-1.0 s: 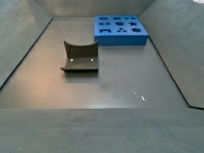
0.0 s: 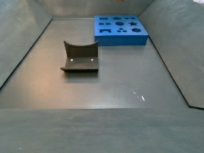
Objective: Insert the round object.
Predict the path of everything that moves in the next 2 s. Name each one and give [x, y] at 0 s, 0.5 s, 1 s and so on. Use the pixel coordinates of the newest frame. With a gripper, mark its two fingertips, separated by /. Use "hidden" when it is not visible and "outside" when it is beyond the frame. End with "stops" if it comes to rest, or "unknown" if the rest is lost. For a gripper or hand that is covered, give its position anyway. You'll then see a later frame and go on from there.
brown cylinder: [120, 0] [120, 5] [120, 10] [120, 12] [119, 16]
robot gripper: outside outside [115, 6]/[127, 6] [115, 9]/[126, 8] [114, 14]/[124, 13]

